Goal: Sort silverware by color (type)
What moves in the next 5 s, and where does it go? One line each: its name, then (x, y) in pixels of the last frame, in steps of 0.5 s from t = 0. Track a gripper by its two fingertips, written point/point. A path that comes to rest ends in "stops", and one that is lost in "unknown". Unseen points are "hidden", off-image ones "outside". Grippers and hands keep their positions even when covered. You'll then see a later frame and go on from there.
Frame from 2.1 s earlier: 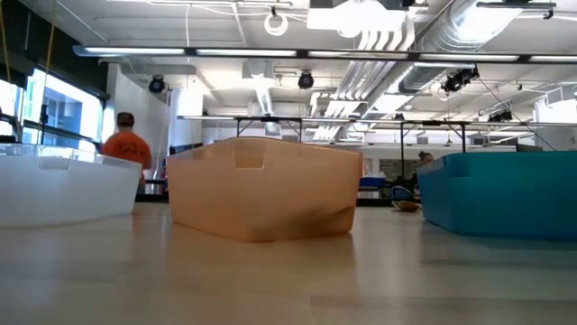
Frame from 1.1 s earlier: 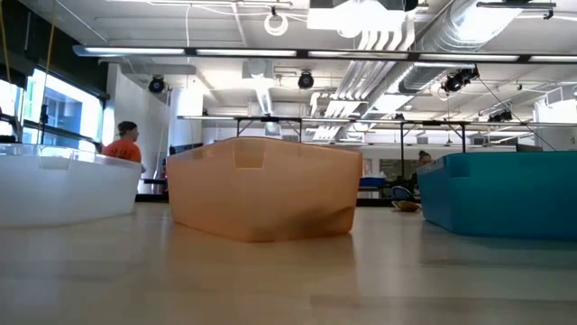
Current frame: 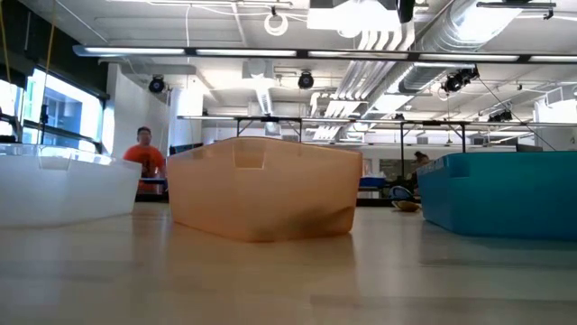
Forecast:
metal spoon with purple-grey handle: (406, 209) (406, 209) (406, 209) (406, 209) (406, 209) (406, 209) (411, 204) (411, 204) (408, 199) (411, 192) (414, 185)
robot's right gripper: outside (372, 81)/(379, 86) (403, 153)/(416, 156) (402, 198)/(415, 201) (402, 208)/(415, 210) (408, 210)/(415, 211) (413, 211)/(414, 211) (410, 210)/(410, 210) (404, 198)/(405, 198) (403, 197)/(403, 197) (407, 193)/(407, 193)

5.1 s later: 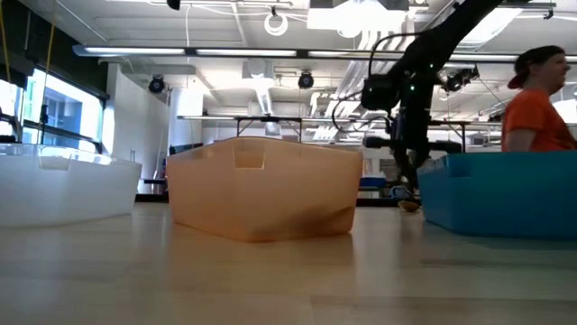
metal spoon with purple-grey handle: (415, 183) hidden hidden hidden hidden hidden hidden hidden hidden (510, 73) (516, 83)
robot's right gripper: (405, 186)/(405, 186) (368, 132)/(368, 132) outside outside outside outside outside outside outside (464, 47)/(464, 47) (517, 89)/(517, 89)

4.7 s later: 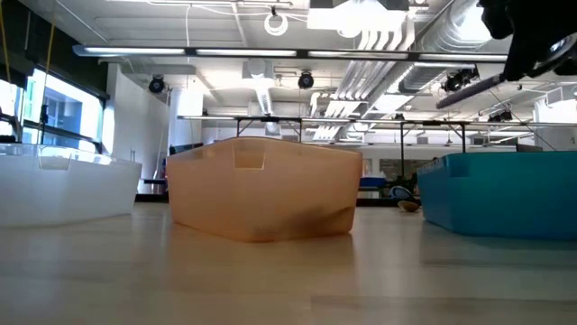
metal spoon with purple-grey handle: (510, 73) (515, 95) (506, 127) hidden hidden hidden hidden hidden hidden hidden hidden
robot's right gripper: (508, 80)/(508, 80) (521, 101)/(521, 101) (499, 132)/(499, 132) (503, 169)/(503, 169) (500, 207)/(500, 207) (494, 224)/(494, 224) (496, 225)/(496, 225) (496, 225)/(496, 225) stops

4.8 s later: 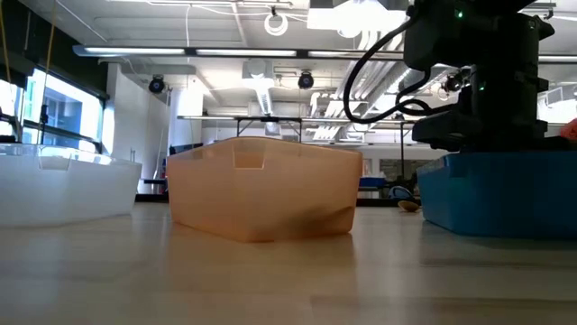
robot's right gripper: (492, 227)/(498, 227) (490, 226)/(499, 227) (482, 225)/(505, 227) (482, 225)/(505, 227) (473, 181)/(493, 185) (429, 63)/(442, 76) outside outside outside stops

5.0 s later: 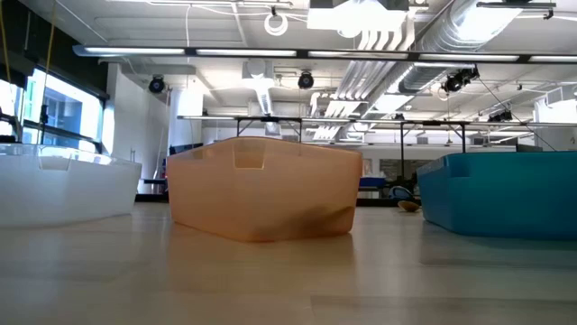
robot's right gripper: outside outside outside outside outside outside outside outside outside outside/(368, 3) outside/(367, 3)

